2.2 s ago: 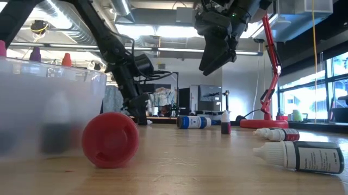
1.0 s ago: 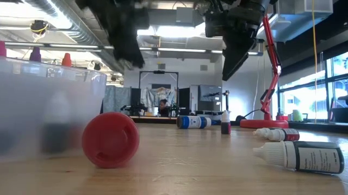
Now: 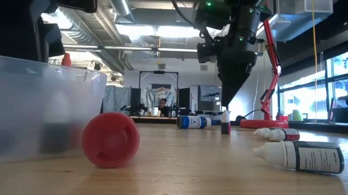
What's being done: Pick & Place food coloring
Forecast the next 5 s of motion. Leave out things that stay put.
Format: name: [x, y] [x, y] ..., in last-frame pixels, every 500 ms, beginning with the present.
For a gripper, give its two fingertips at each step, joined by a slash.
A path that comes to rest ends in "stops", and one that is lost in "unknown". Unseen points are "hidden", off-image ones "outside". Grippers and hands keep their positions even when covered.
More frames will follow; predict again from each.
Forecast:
dark dropper bottle with pink label: [226, 122] [226, 122] [226, 122] [226, 122] [221, 106] [210, 64] [199, 23] [204, 14] [205, 15] [205, 15] [201, 16]
robot's left gripper: [38, 91]/[33, 86] [30, 92]/[21, 85] [30, 92]/[20, 85] [9, 89]/outside [13, 72]/outside [123, 52]/[125, 39] [169, 67]/[177, 57] [209, 31]/[213, 21] [209, 26]/[212, 18] [208, 25]/[211, 19] [207, 25]/[210, 20]
robot's right gripper: [223, 107]/[223, 106] [222, 107]/[222, 108] [222, 108]/[221, 108] [225, 123]/[224, 122] [225, 125]/[224, 124] [197, 52]/[196, 55] [192, 8]/[191, 12] [200, 15]/[199, 19] [204, 18]/[203, 23] [204, 17]/[203, 24] [209, 13]/[206, 27]

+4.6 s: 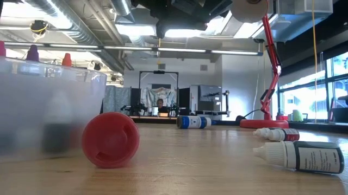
dark dropper bottle with pink label: [205, 15] [200, 16] [170, 36] hidden hidden hidden hidden hidden hidden hidden hidden
dark dropper bottle with white cap: [270, 133] [270, 133] [270, 133] [270, 133] [270, 133] [270, 133] [270, 133] [270, 133] [270, 133] [269, 133] [264, 125]
robot's left gripper: [208, 25]/[211, 19] [206, 27]/[208, 22] [176, 45]/[178, 39] [98, 15]/[96, 3] [27, 66]/[21, 57] [6, 100]/[1, 95] [7, 101]/[1, 93] [8, 99]/[1, 89] [10, 99]/[2, 90] [13, 95]/[5, 83] [88, 31]/[90, 7]
robot's right gripper: [204, 17]/[203, 24] [215, 13]/[211, 29] [248, 28]/[235, 41] [258, 84]/[245, 86] [273, 110]/[256, 109] [275, 120]/[258, 118] [275, 120]/[258, 118] [272, 124]/[258, 123] [278, 134]/[264, 132] [272, 136]/[267, 135] [272, 135]/[265, 134]

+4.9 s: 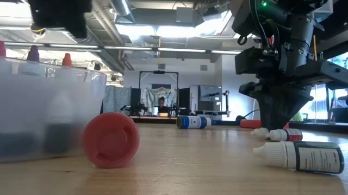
dark dropper bottle with white cap: [269, 133] [246, 93] [224, 52] [211, 28] hidden hidden hidden hidden hidden hidden [32, 66]
robot's left gripper: [81, 36]/[83, 12] [87, 30]/[90, 6] [119, 28]/[126, 9] outside outside outside outside outside outside outside [36, 63]/[35, 57]
robot's right gripper: [271, 135]/[265, 134] [270, 139]/[262, 137] [253, 111]/[248, 111] outside outside outside outside outside outside/[209, 8] [256, 75]/[243, 81] [267, 98]/[252, 103]

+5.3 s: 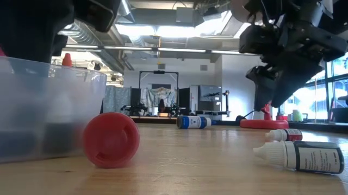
dropper bottle with red label: [285, 135] [285, 135] [285, 135] [239, 73] [221, 46] [211, 27] [200, 8] [201, 8] [181, 18] [107, 48] [34, 77]
robot's left gripper: [36, 97]/[35, 94] [34, 102]/[32, 98] [26, 85]/[24, 78] [108, 32]/[111, 20] [180, 22]/[189, 1] [196, 9]/outside [196, 9]/[199, 3] [198, 6]/[200, 2] [174, 16]/[175, 11] [65, 18]/[62, 9] outside
robot's right gripper: [273, 107]/[256, 111] [299, 126]/[271, 127] [291, 146]/[278, 143] [249, 92]/[244, 93] outside/[193, 3] [203, 13]/[201, 17] [202, 12]/[200, 16] [205, 10]/[201, 17] [244, 49]/[228, 55] [284, 88]/[260, 89] [322, 108]/[283, 110]

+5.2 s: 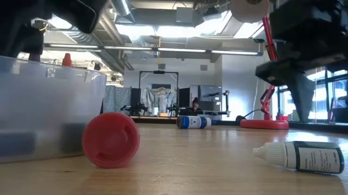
dropper bottle with red label: [4, 89] [3, 99] [2, 107] [4, 106] hidden hidden hidden hidden hidden hidden hidden
robot's left gripper: outside outside [2, 97]/outside [5, 98]/outside [60, 44]/[62, 20] outside outside outside outside outside outside
robot's right gripper: outside/[306, 123] outside outside outside outside [264, 22]/[258, 26] outside outside stops

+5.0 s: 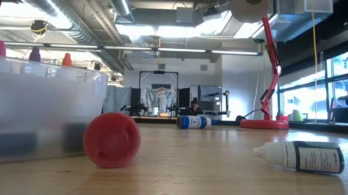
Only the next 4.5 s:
dropper bottle with green label: hidden hidden [113, 6] [48, 86] hidden hidden hidden hidden hidden hidden
robot's left gripper: outside outside [117, 8]/outside [45, 69]/[41, 65] [54, 100]/[51, 99] [56, 97]/[53, 95] [109, 16]/[107, 2] outside outside outside
robot's right gripper: outside outside outside outside/[338, 62] outside outside outside outside outside outside

